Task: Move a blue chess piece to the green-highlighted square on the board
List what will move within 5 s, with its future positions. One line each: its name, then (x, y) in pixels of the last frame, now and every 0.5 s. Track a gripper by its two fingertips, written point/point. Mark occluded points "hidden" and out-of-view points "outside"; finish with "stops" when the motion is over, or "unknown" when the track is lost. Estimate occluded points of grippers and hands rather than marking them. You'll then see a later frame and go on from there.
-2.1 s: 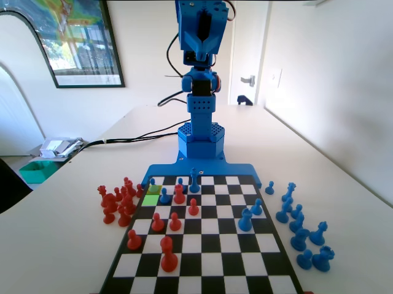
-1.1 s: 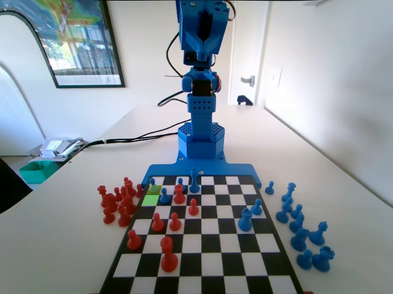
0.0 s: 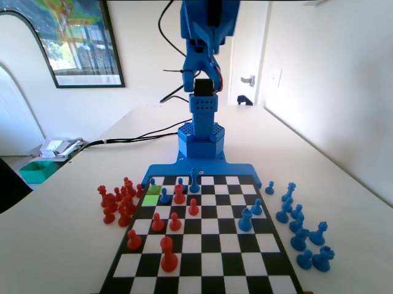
blue pawn: (257, 208) (257, 208) (257, 208) (257, 208) (257, 208) (257, 208) (257, 208) (257, 208) (257, 208) (260, 208) (264, 213)
gripper: (209, 76)/(209, 76) (235, 139)/(235, 139) (253, 179)/(257, 179) (252, 199)/(260, 199) (249, 211)/(258, 210) (256, 214)/(265, 213) (252, 219)/(260, 218) (253, 220)/(261, 220) (253, 220)/(258, 220) (255, 219)/(257, 219) (267, 223)/(269, 223)

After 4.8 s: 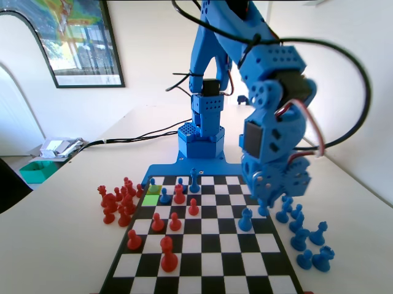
blue pawn: (263, 208) (265, 219) (262, 221) stops
gripper: (260, 220)/(261, 220) (262, 232)/(264, 232) (258, 232)/(259, 232) (258, 234)/(260, 233) (256, 232)/(265, 232) (260, 214)/(269, 213) (261, 172)/(261, 172) (221, 98)/(221, 98) (205, 91)/(205, 91) (199, 78)/(200, 78) (196, 77)/(196, 77)

